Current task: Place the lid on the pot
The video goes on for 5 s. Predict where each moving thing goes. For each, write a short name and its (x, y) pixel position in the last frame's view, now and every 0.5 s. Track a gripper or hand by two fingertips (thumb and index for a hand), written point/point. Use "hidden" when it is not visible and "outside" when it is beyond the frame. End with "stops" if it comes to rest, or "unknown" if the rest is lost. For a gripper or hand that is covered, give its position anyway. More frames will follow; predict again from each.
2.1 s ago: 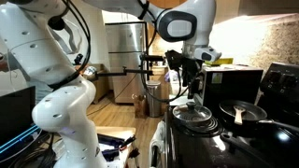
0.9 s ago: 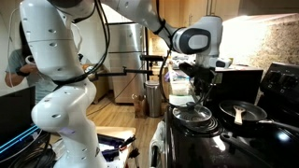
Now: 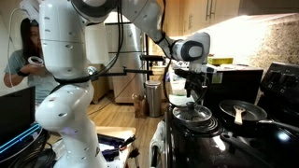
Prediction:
glass lid with black knob: (192, 113) (192, 113) (192, 113) (194, 115) (199, 116) (217, 113) (242, 113) (272, 117) (286, 120) (287, 128) (295, 139)
operator's hand: (37, 65)/(44, 68) (38, 68)/(44, 70) (37, 69)/(44, 71) (29, 67)/(36, 69) (18, 63)/(24, 66) (6, 56)/(10, 61) outside outside outside outside outside
gripper: (199, 104)/(189, 98) (197, 107)/(187, 101) (196, 110)/(187, 104) (195, 110)/(189, 106) (199, 112)/(194, 107) (216, 108)/(210, 103) (242, 105)/(234, 99) (278, 105)/(268, 98) (286, 108)/(276, 100) (294, 115)/(283, 106) outside

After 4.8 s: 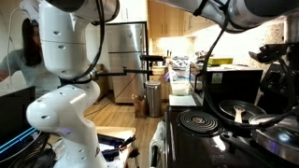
glass lid with black knob: (295, 140) (293, 138) (290, 143) (293, 149) hidden hidden hidden hidden hidden hidden hidden

